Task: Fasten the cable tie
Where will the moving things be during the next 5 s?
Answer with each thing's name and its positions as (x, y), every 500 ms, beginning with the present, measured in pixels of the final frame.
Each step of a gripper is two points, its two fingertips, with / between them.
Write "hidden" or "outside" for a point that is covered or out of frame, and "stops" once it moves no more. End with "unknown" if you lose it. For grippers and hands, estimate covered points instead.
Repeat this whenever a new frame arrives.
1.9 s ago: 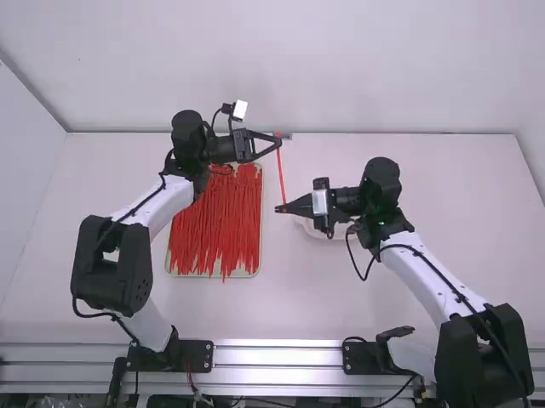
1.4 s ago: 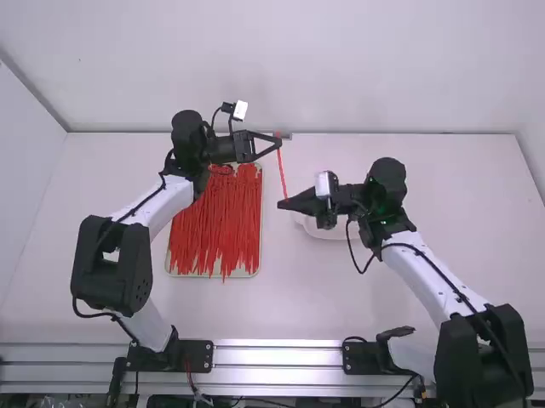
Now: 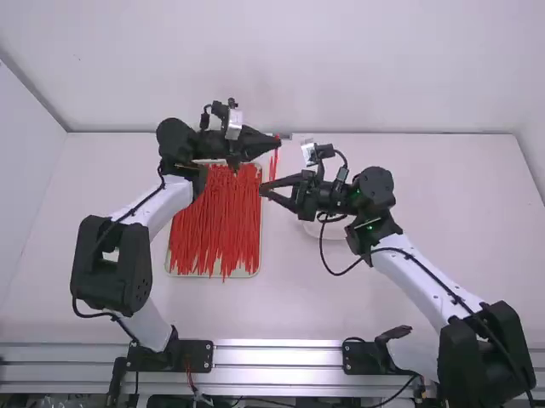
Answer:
red cable tie: (274, 166) (265, 169) (258, 171) (261, 168) (266, 172) (264, 170) (264, 170) (265, 169) (268, 170) (272, 172) (274, 173)
robot's left gripper: (280, 142)/(280, 142) (261, 148)/(261, 148) (261, 151)/(261, 151) (263, 150)/(263, 150) (273, 155)/(273, 155) (269, 152)/(269, 152) (269, 152)/(269, 152) (270, 153)/(270, 153) (274, 158)/(274, 158) (279, 159)/(279, 159) (280, 163)/(280, 163)
robot's right gripper: (262, 188)/(262, 188) (254, 189)/(254, 189) (248, 190)/(248, 190) (250, 184)/(250, 184) (251, 183)/(251, 183) (253, 183)/(253, 183) (253, 182)/(253, 182) (254, 179)/(254, 179) (257, 174)/(257, 174) (264, 170)/(264, 170) (267, 170)/(267, 170)

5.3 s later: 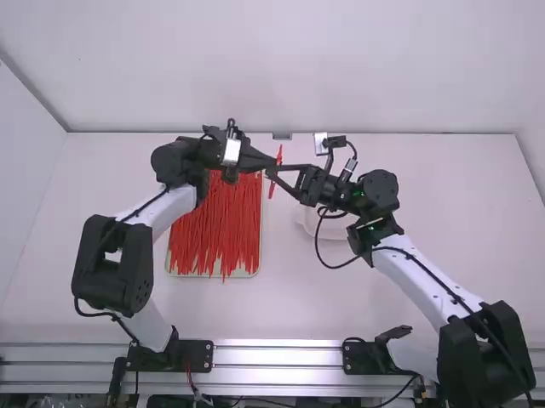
red cable tie: (276, 173) (278, 173) (272, 176) (272, 178) (276, 185) (277, 188) (278, 191) (281, 193) (284, 195) (285, 195) (284, 188)
robot's left gripper: (281, 164)/(281, 164) (283, 166)/(283, 166) (277, 167)/(277, 167) (277, 170)/(277, 170) (283, 177)/(283, 177) (283, 180)/(283, 180) (283, 185)/(283, 185) (281, 198)/(281, 198) (280, 205)/(280, 205) (279, 211)/(279, 211) (275, 216)/(275, 216)
robot's right gripper: (269, 169)/(269, 169) (273, 167)/(273, 167) (278, 168)/(278, 168) (280, 164)/(281, 164) (281, 162)/(281, 162) (281, 163)/(281, 163) (284, 164)/(284, 164) (291, 160)/(291, 160) (298, 160)/(298, 160) (306, 158)/(306, 158) (319, 151)/(318, 149)

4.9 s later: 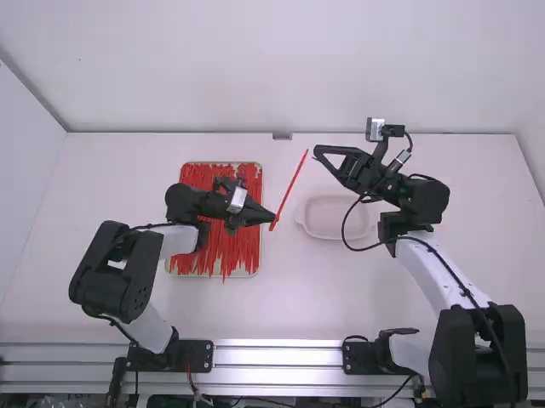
red cable tie: (287, 195) (274, 160) (282, 151) (286, 151) (290, 151) (296, 150) (301, 148) (314, 146) (329, 143) (336, 144) (342, 154)
robot's left gripper: (278, 218)/(278, 218) (267, 188)/(267, 188) (273, 176)/(273, 176) (280, 180)/(280, 180) (282, 181)/(282, 181) (283, 180)/(283, 180) (258, 134)/(257, 168) (244, 126)/(242, 141) (231, 128)/(229, 130) (223, 138)/(224, 129) (219, 171)/(230, 157)
robot's right gripper: (316, 151)/(316, 149) (313, 164)/(311, 160) (287, 177)/(287, 173) (281, 171)/(282, 168) (282, 169)/(282, 167) (282, 168)/(282, 168) (287, 170)/(287, 170) (304, 164)/(304, 164) (317, 161)/(317, 161) (327, 159)/(327, 159) (331, 169)/(331, 169)

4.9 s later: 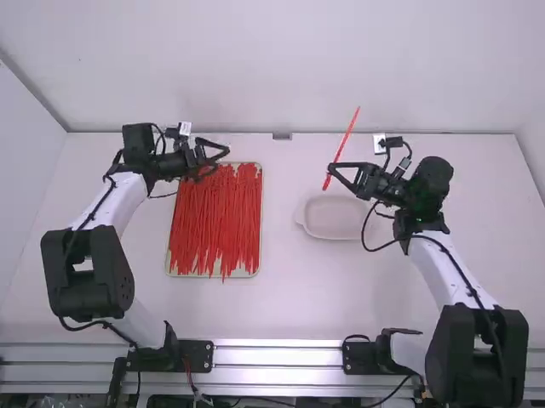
red cable tie: (341, 151) (346, 165) (347, 175) (348, 186) (346, 193) (345, 195) (345, 195) (343, 199) (339, 210) stops
robot's left gripper: (219, 166)/(229, 152) (216, 188)/(233, 177) (216, 198)/(237, 190) (215, 199)/(237, 191) (218, 198)/(239, 193) (220, 196)/(240, 192) (220, 196)/(240, 192) (220, 196)/(240, 191) (220, 195)/(240, 191) (220, 193)/(240, 190) (212, 190)/(237, 188)
robot's right gripper: (330, 167)/(330, 167) (337, 177)/(337, 177) (338, 193)/(338, 193) (344, 200)/(344, 200) (341, 204)/(341, 204) (341, 204)/(341, 204) (341, 204)/(341, 204) (341, 204)/(341, 204) (326, 201)/(357, 205) (328, 196)/(360, 200) (333, 192)/(367, 196)

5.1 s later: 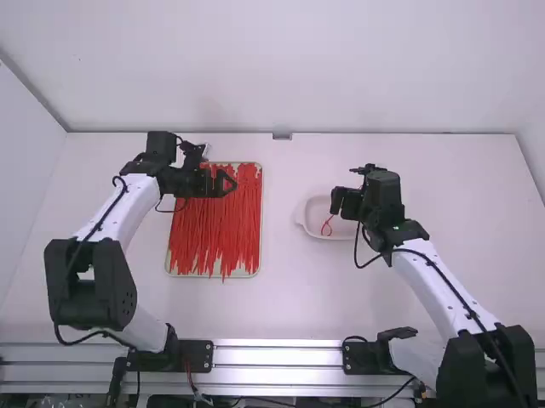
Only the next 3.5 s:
robot's left gripper: (211, 187)/(236, 186) (207, 179)/(234, 180) (203, 174)/(228, 178) (183, 174)/(201, 177) (174, 206)/(180, 206) (180, 232)/(180, 232) (180, 240)/(180, 240) (176, 233)/(176, 233)
robot's right gripper: (334, 191)/(368, 196) (334, 191)/(369, 194) (365, 191)/(395, 194) (377, 227)/(394, 227) (378, 249)/(383, 249) (386, 238)/(386, 238) (391, 233)/(391, 233) (391, 233)/(391, 233)

